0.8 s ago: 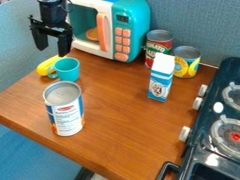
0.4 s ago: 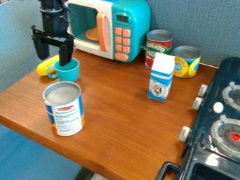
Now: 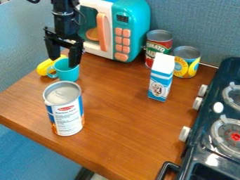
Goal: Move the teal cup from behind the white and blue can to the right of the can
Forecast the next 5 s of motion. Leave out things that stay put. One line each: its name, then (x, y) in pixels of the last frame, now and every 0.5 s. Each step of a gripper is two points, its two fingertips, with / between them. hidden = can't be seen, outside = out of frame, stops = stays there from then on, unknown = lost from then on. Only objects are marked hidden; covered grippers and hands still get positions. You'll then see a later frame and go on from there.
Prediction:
teal cup: (65, 70) (65, 70) (64, 70) (61, 70) (70, 47) (86, 49) (102, 73) (111, 90) (120, 103) (128, 115) (130, 119)
black robot gripper: (54, 59)/(73, 67) (58, 67)/(77, 74) (65, 73)/(77, 79) (67, 75)/(73, 79) (77, 53)/(82, 57) (93, 58)/(98, 62) (108, 84)/(112, 88) (116, 101)/(119, 107) (122, 114)/(124, 122) (128, 126)/(130, 136) (121, 99)/(127, 114)

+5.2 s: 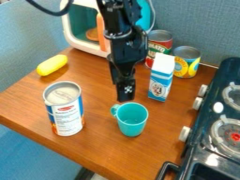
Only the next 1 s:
black robot gripper: (117, 84)/(126, 101) (86, 47)/(103, 56) (48, 37)/(68, 42)

